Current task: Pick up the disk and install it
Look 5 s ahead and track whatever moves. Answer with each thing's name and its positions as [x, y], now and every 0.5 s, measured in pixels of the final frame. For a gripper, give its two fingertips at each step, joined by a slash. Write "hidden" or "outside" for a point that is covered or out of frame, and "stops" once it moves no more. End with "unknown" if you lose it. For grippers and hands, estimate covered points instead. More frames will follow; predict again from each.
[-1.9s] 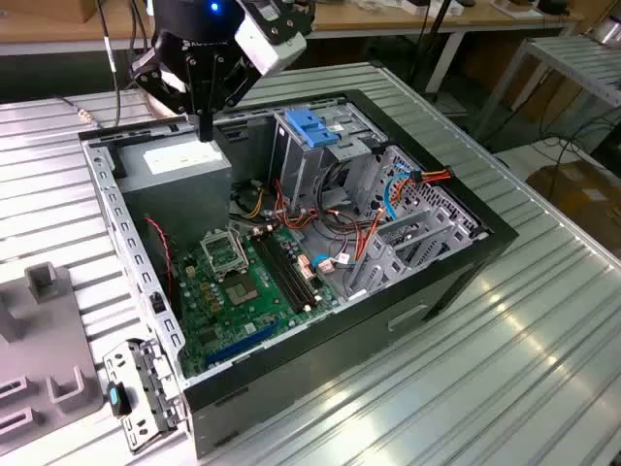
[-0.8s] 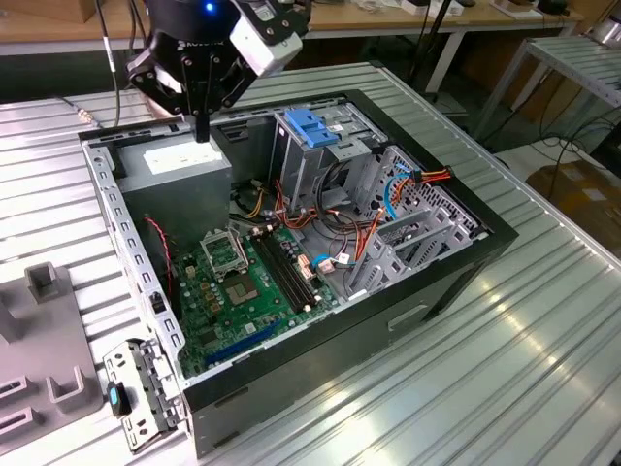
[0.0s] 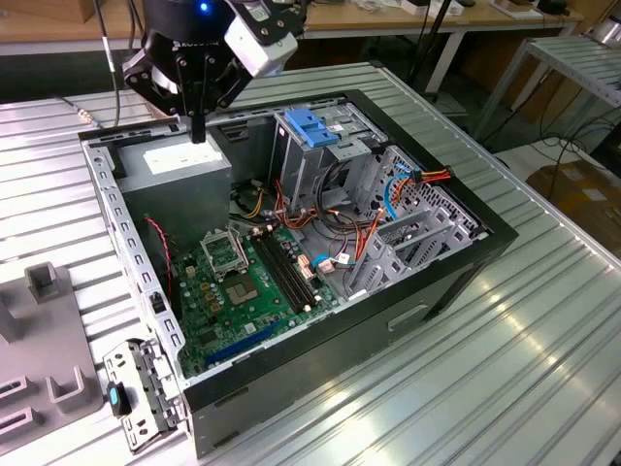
gripper: [199, 142]/[199, 142] [196, 142]/[195, 143] [193, 143]/[192, 143] [190, 144]/[190, 144] [185, 145]/[185, 145] [182, 146]/[181, 146] [177, 147]/[177, 147] [174, 147]/[173, 147] [170, 148]/[170, 148] [165, 149]/[165, 149] [160, 151]/[159, 151]

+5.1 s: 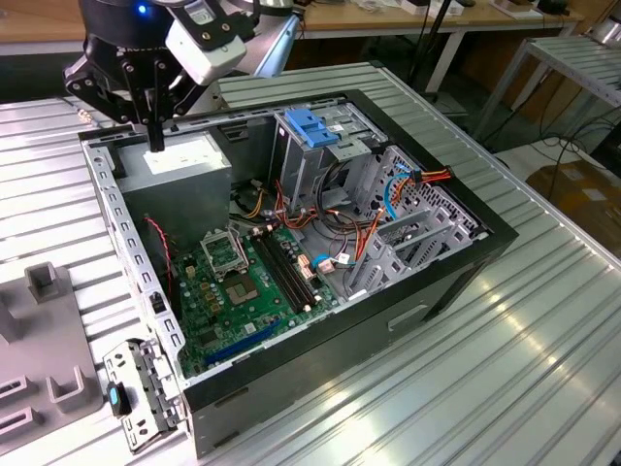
gripper: [159, 151]/[159, 151] [154, 152]/[154, 152] [150, 153]/[149, 153] [146, 154]/[145, 154] [142, 155]/[142, 155] [138, 156]/[138, 156] [134, 157]/[133, 157] [130, 158]/[129, 158] [126, 159]/[125, 159] [122, 160]/[121, 160] [116, 162]/[115, 162]

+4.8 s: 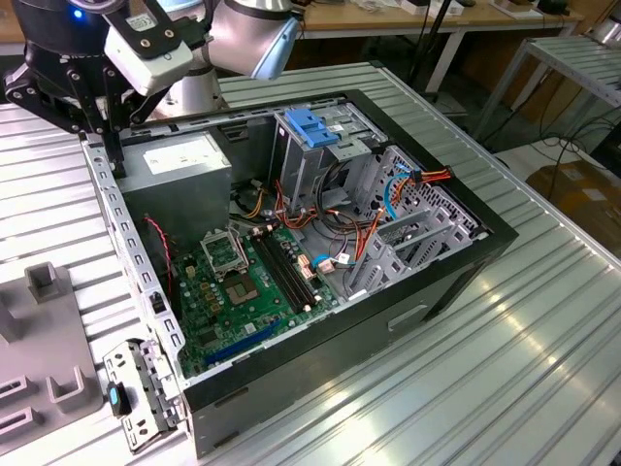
gripper: [118, 161]/[118, 161] [112, 163]/[111, 163] [103, 165]/[102, 165] [95, 167]/[94, 167] [87, 170]/[86, 170] [80, 171]/[79, 172] [73, 173]/[73, 173] [66, 175]/[66, 175] [59, 177]/[59, 177] [52, 179]/[51, 179] [43, 181]/[43, 181]

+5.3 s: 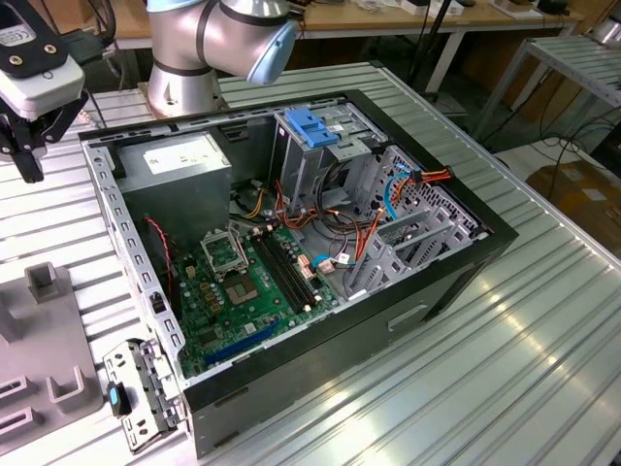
gripper: [39, 182]/[38, 182] [31, 184]/[30, 185] [24, 186]/[23, 186] [12, 189]/[11, 189] [4, 191]/[4, 191] outside outside outside outside outside outside

